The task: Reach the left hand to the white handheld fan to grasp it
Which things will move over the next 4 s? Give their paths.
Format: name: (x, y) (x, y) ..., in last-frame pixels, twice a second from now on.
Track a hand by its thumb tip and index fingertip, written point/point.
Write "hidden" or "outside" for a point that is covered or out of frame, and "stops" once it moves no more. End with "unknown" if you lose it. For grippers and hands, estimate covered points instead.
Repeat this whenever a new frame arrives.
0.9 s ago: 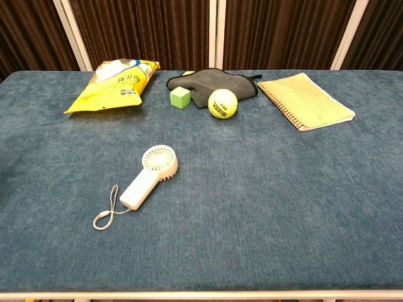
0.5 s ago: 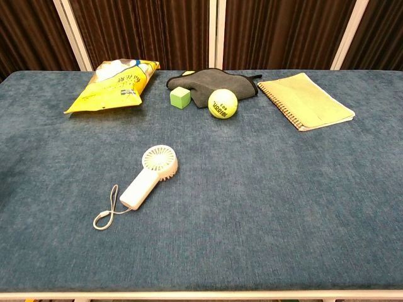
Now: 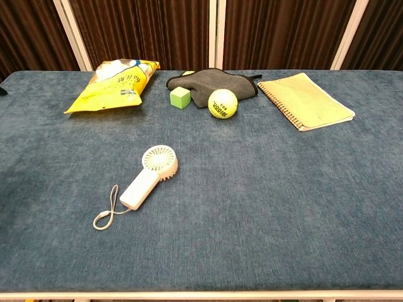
left robot hand: (0, 142)/(7, 94) (44, 183)/(78, 138) (82, 201)/(123, 160) (105, 210)/(144, 172) (111, 207)/(146, 172) (112, 207)/(147, 172) (113, 207)/(148, 173) (89, 178)/(125, 139) (17, 140)/(40, 96)

